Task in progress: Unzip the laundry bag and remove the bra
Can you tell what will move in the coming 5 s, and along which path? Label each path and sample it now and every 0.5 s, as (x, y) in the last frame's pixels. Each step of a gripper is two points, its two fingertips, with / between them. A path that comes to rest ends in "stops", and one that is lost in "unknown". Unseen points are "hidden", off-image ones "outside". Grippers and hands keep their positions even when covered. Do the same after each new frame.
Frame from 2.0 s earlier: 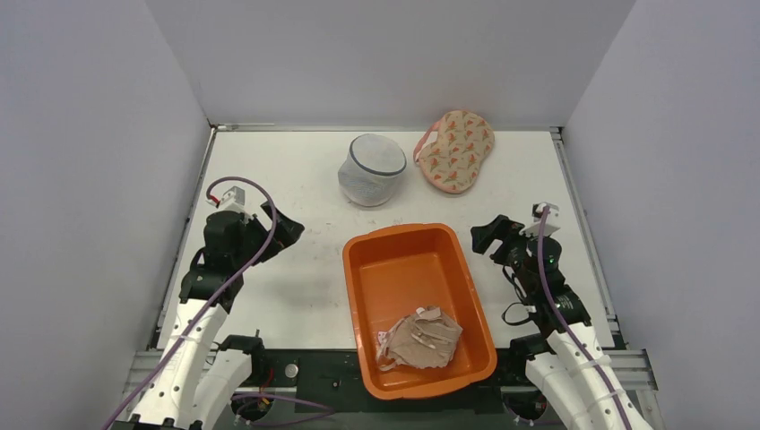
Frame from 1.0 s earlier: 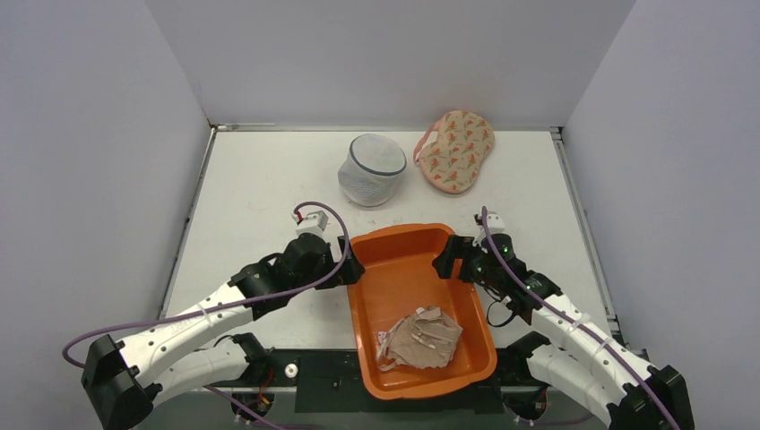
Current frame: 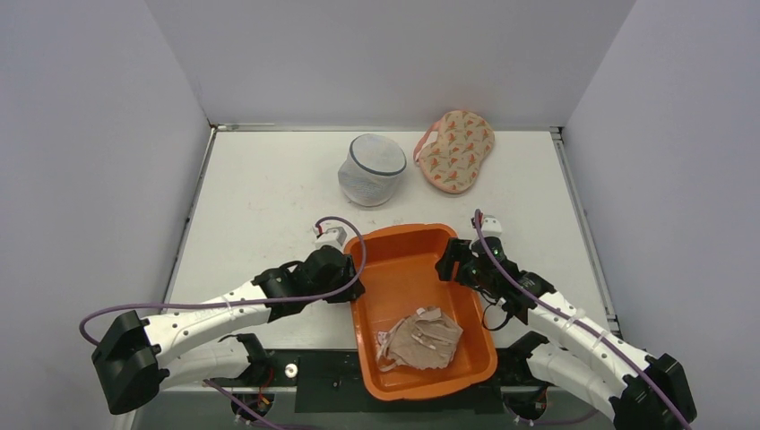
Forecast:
orange plastic tub: (419, 310) (376, 281) (333, 252) (307, 240) (294, 205) (282, 194) stops
beige bra: (422, 340) (387, 310) (353, 281) (331, 264) (313, 225) (302, 212) stops
robot's left gripper: (354, 290)/(363, 289) (342, 276)/(348, 275) (270, 237)/(276, 233) (243, 238)/(248, 234) (231, 209)/(236, 206) (212, 206)/(230, 194) (204, 175)/(236, 151) (330, 144)/(362, 133) (342, 137)/(366, 128) (353, 157)/(358, 155) (365, 150)/(367, 150)
robot's right gripper: (437, 266)/(462, 267) (439, 243)/(472, 245) (441, 240)/(473, 242) (442, 254)/(474, 255) (436, 265)/(466, 265) (434, 267)/(464, 267) (438, 258)/(468, 258) (434, 255)/(463, 258) (432, 255)/(462, 259) (436, 254)/(466, 259) (442, 247)/(472, 250)

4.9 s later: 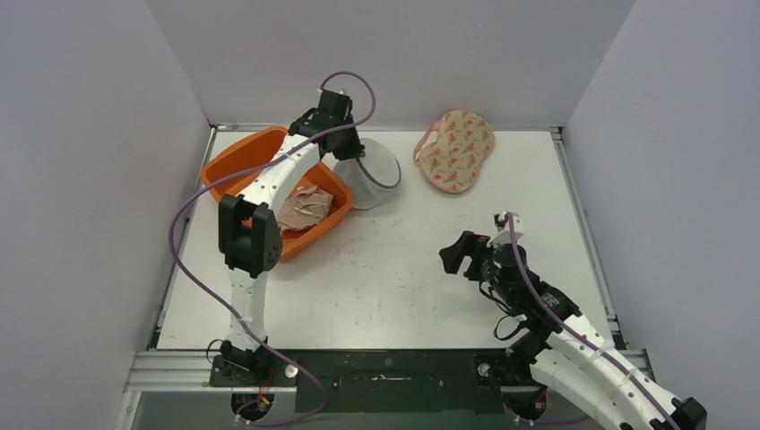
white mesh laundry bag: (368, 173) (386, 161) (397, 227) (404, 270) (408, 271) (404, 259) stops
robot's left gripper: (362, 154)/(363, 154) (380, 134)/(382, 134) (393, 211)/(394, 211) (402, 251)/(402, 252) (404, 249)/(407, 252) (363, 246)/(386, 252) (352, 269)/(376, 262) (370, 281)/(395, 273) (378, 263)/(384, 261) (373, 261)/(375, 261) (371, 261)/(373, 261)
robot's right gripper: (441, 251)/(471, 255) (453, 228)/(485, 228) (458, 244)/(487, 237) (435, 268)/(461, 267) (429, 272)/(446, 271) (425, 271)/(448, 271) (432, 255)/(457, 258) (436, 236)/(462, 239) (429, 234)/(457, 235) (413, 236)/(435, 234) (406, 247)/(423, 243)

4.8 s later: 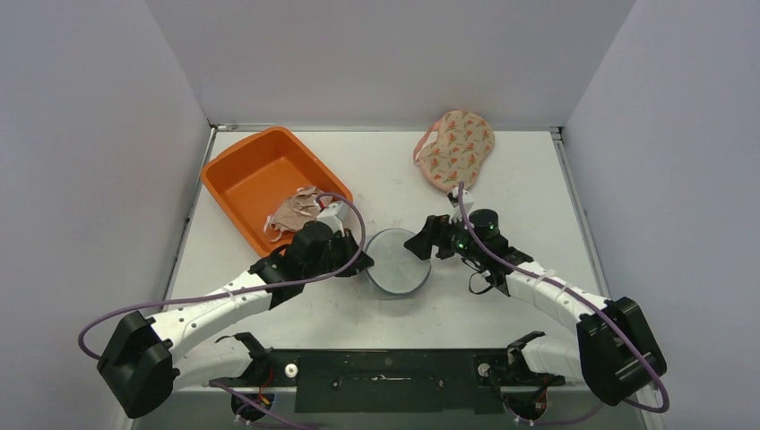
white mesh laundry bag: (398, 264) (407, 263) (414, 263) (409, 265) (400, 268) (402, 271) (408, 266) stops
robot's left gripper: (371, 260)/(372, 260) (372, 263)/(373, 263) (357, 250)/(385, 244) (363, 289)/(389, 280) (377, 297)/(404, 285) (387, 296)/(411, 286) (396, 285)/(398, 285) (389, 273)/(391, 273) (380, 276)/(382, 276) (385, 277)/(387, 277) (389, 269)/(394, 269)
robot's right gripper: (406, 244)/(426, 238) (415, 247)/(417, 246) (436, 247)/(439, 247) (429, 259)/(431, 261) (421, 268)/(423, 271) (424, 267)/(426, 269) (417, 269)/(441, 279) (427, 269)/(458, 268) (434, 251)/(456, 257) (424, 262)/(440, 265) (423, 261)/(428, 262)

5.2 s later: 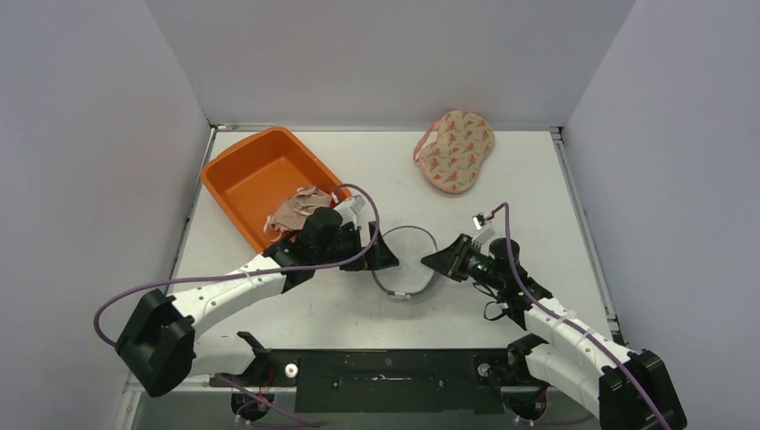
white mesh laundry bag: (405, 263) (406, 263) (406, 263) (405, 262) (394, 255) (382, 246) (385, 243) (393, 242) (402, 242) stops
robot's left gripper: (372, 262)/(397, 261) (361, 292)/(384, 281) (376, 282)/(388, 274) (388, 274)/(389, 273) (376, 255)/(378, 255) (366, 252)/(368, 251) (365, 252)/(366, 252) (383, 251)/(385, 250) (384, 251)/(385, 250) (390, 244)/(392, 243) (387, 250)/(389, 250)
robot's right gripper: (423, 259)/(425, 260) (422, 262)/(423, 263) (423, 262)/(424, 263) (418, 258)/(431, 267) (420, 254)/(445, 254) (407, 267)/(424, 266) (415, 263)/(432, 265) (412, 255)/(432, 257) (422, 244)/(446, 251) (434, 241)/(459, 250) (410, 252)/(434, 251)

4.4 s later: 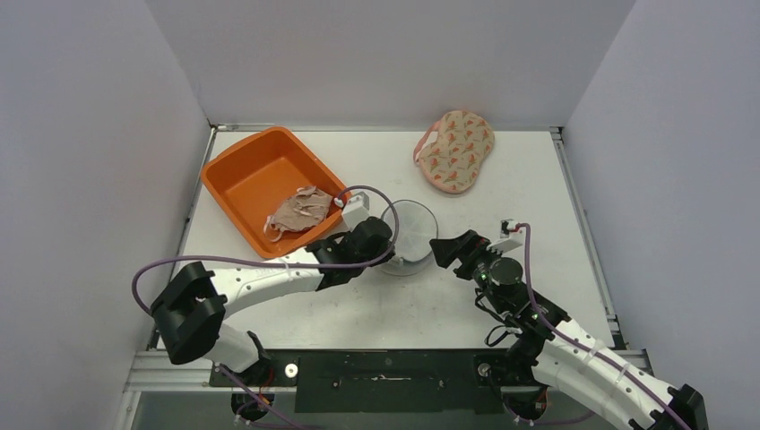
robot's right gripper: (432, 241)/(456, 249) (418, 247)/(442, 249) (402, 270)/(421, 262) (405, 269)/(418, 265) (398, 272)/(409, 271) (394, 272)/(401, 271) (393, 272)/(398, 271) (393, 270)/(395, 270) (393, 270)/(396, 270) (395, 270)/(397, 270) (409, 268)/(411, 268)

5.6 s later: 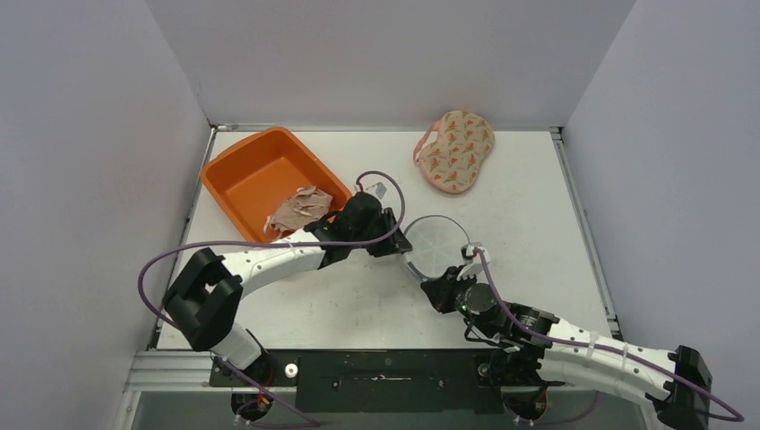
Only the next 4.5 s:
white mesh laundry bag: (436, 249) (435, 258) (433, 257) (432, 256) (421, 252) (408, 251) (395, 252) (390, 251) (392, 253) (397, 254)
robot's left gripper: (402, 248)/(410, 246) (365, 274)/(393, 261) (394, 275)/(410, 268) (405, 264)/(407, 263) (394, 256)/(395, 255) (376, 248)/(377, 248) (349, 261)/(378, 255) (360, 277)/(380, 265) (375, 267)/(376, 266) (378, 262)/(379, 261)
robot's right gripper: (422, 285)/(424, 284) (409, 289)/(411, 288) (407, 286)/(410, 285) (410, 286)/(412, 285) (420, 283)/(423, 283) (410, 285)/(413, 284) (391, 290)/(393, 289) (379, 287)/(381, 286) (381, 287)/(383, 286) (405, 285)/(408, 285)

